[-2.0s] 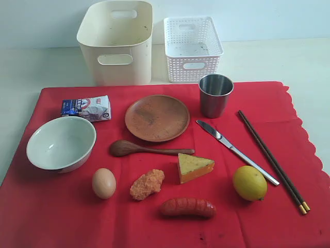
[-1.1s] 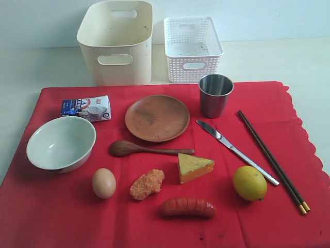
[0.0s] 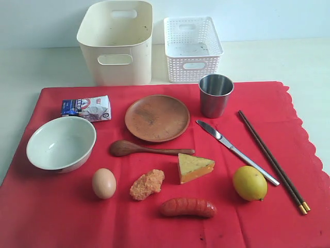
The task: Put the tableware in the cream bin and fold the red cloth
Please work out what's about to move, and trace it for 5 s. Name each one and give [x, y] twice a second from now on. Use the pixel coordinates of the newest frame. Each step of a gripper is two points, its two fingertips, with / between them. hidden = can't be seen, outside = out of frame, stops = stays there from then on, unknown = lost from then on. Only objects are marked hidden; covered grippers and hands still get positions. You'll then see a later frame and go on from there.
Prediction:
robot's right gripper: outside outside outside [276, 106]/[292, 108] [246, 119]/[268, 118] [193, 160]/[221, 140] [182, 182]/[209, 149] [184, 177]/[198, 158] [181, 68]/[205, 52] [173, 30]/[196, 20] [179, 38]/[198, 32]

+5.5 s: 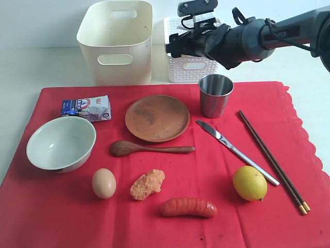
robot's right gripper: [174, 43]/[205, 37] [166, 4]/outside outside [205, 21]/[205, 21] [218, 84]/[219, 84] [193, 113]/[193, 113] [190, 112]/[197, 107] [186, 136]/[210, 118] [235, 155]/[265, 142] [228, 182]/[265, 167] [225, 195]/[253, 182]

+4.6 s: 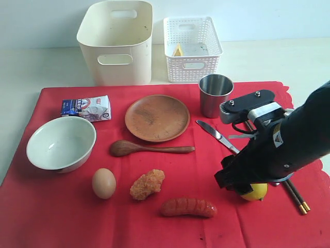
yellow lemon: [250, 183] [249, 183] [247, 184] [245, 183] [236, 163] [214, 111] [197, 83] [180, 75] [175, 74] [175, 73] hidden
robot's right gripper: [226, 184]/[262, 169] [226, 194]/[252, 183] [226, 194]/[251, 183] [224, 193]/[249, 184] [217, 175]/[243, 167] [191, 114]/[217, 108] [174, 83]/[200, 78] [159, 78]/[183, 74] [155, 78]/[179, 72] [156, 78]/[179, 71] [164, 63]/[187, 57]

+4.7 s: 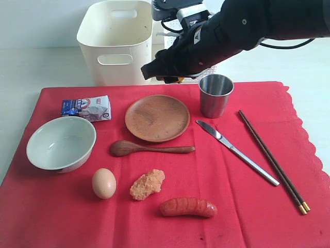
yellow lemon: [175, 71] hidden hidden hidden hidden hidden [192, 63] stops
robot's right gripper: [156, 76]/[179, 68] [175, 54]/[198, 49] [198, 33]/[220, 30] [188, 24]/[208, 22] [182, 38]/[201, 36] [179, 36]/[203, 34] [178, 37]/[205, 34] [191, 19]/[206, 17] [207, 32]/[207, 32] [228, 34]/[229, 34] [249, 43]/[249, 43]

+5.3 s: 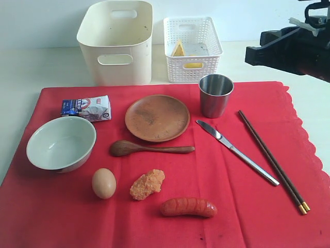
robot's right gripper: [262, 38]/[262, 38] [259, 45]/[259, 45] [232, 64]/[232, 64] [181, 95]/[181, 95] [117, 137]/[117, 137] [184, 101]/[184, 101] [151, 151]/[151, 150] [138, 173]/[157, 147] [139, 207]/[153, 170] [141, 203]/[151, 170] [142, 179]/[151, 148]

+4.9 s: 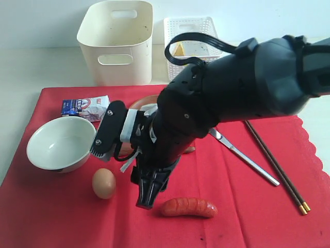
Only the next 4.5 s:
robot's right gripper: [141, 186]/[150, 154] [149, 148]/[162, 119] [157, 130]/[173, 103] [175, 111]/[194, 89] [174, 108]/[194, 87] [182, 76]/[205, 61] [182, 37]/[205, 29] [176, 41]/[197, 34] [176, 41]/[196, 34] [172, 42]/[200, 33]

